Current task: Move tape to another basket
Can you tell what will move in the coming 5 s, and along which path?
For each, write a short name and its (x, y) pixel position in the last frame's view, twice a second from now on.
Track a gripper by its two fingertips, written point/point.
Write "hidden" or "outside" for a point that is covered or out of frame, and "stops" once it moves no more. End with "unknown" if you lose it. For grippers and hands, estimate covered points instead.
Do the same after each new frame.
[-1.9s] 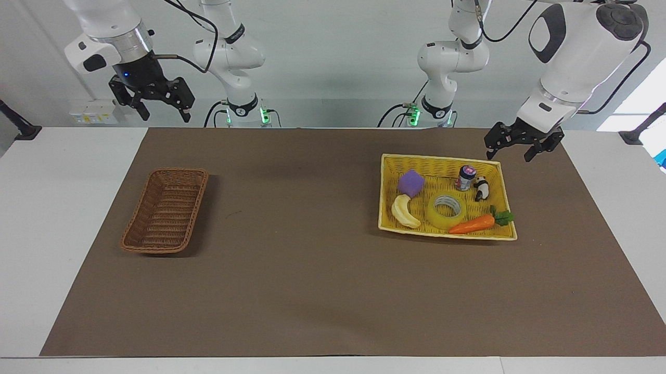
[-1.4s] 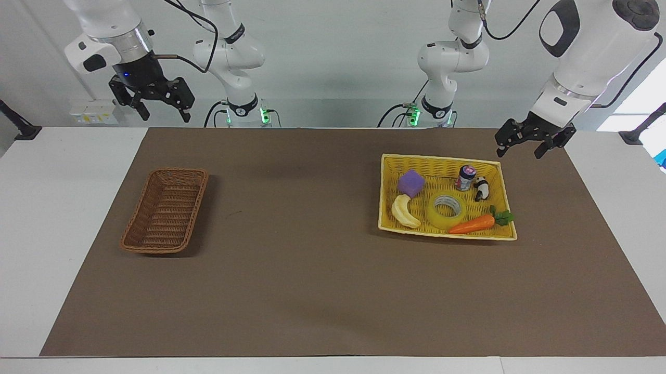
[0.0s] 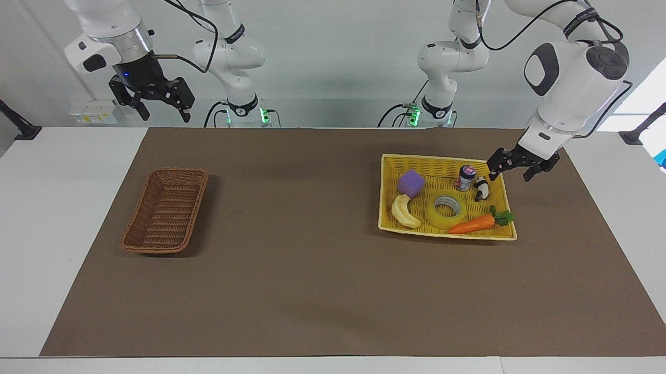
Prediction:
yellow tape roll: (445, 210) (445, 210) (445, 210) (445, 209) (450, 204) (444, 200) (412, 197) (378, 195) (363, 194) (355, 192) (353, 190)
robot's left gripper: (492, 179)/(524, 179) (470, 196)/(498, 197) (448, 204)/(474, 205) (449, 208)/(462, 208) (456, 206)/(462, 206) (457, 203)/(463, 203) (411, 201)/(417, 201) (385, 198)/(390, 198) (370, 195)/(375, 195) (363, 192)/(368, 192) (360, 185)/(376, 188)
robot's right gripper: (148, 117)/(186, 119) (148, 117)/(186, 119) (146, 117)/(184, 119) (148, 133)/(188, 134) (184, 148)/(223, 148) (257, 187)/(292, 188) (313, 193)/(345, 192) (336, 188)/(366, 183) (332, 192)/(361, 182) (332, 194)/(359, 186) (339, 196)/(348, 194)

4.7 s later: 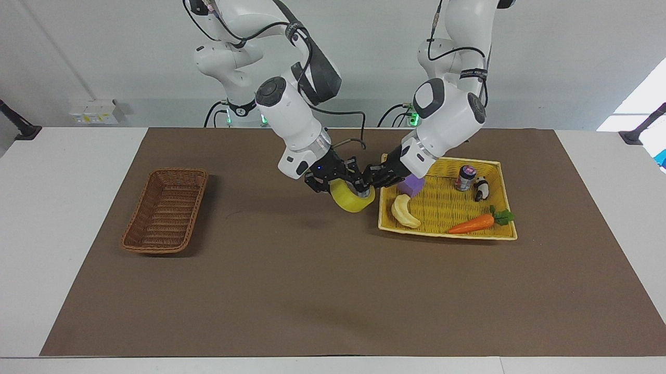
yellow tape roll: (352, 191) (354, 190) (346, 194) (297, 206) (196, 198) (180, 195) (170, 197) (166, 203) stops
robot's left gripper: (360, 190)/(367, 191) (366, 184)/(385, 186) (407, 181)/(426, 181) (449, 172)/(476, 170) (494, 150)/(528, 150) (501, 143)/(535, 142) stops
robot's right gripper: (335, 195)/(357, 188) (343, 195)/(345, 194) (324, 205)/(324, 205) (242, 211)/(242, 211) (188, 199)/(188, 199) (168, 195)/(168, 195) (166, 201)/(167, 201) (152, 205)/(168, 203) (130, 211)/(157, 207) (131, 204)/(164, 203) (152, 162)/(188, 164)

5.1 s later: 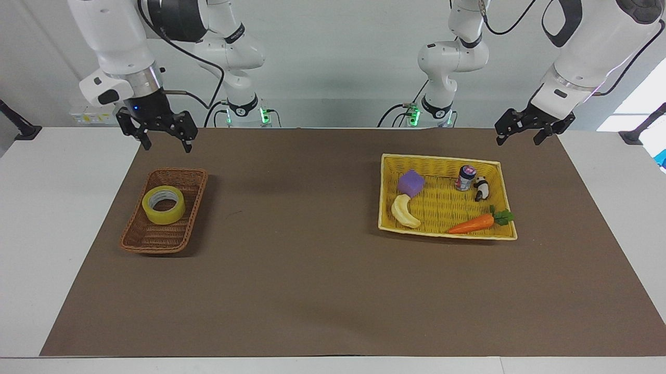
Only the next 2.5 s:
robot's right gripper: (150, 149)/(188, 151) (145, 131)/(184, 134) (146, 123)/(185, 125) (150, 109)/(188, 111) (151, 109)/(190, 110) unknown

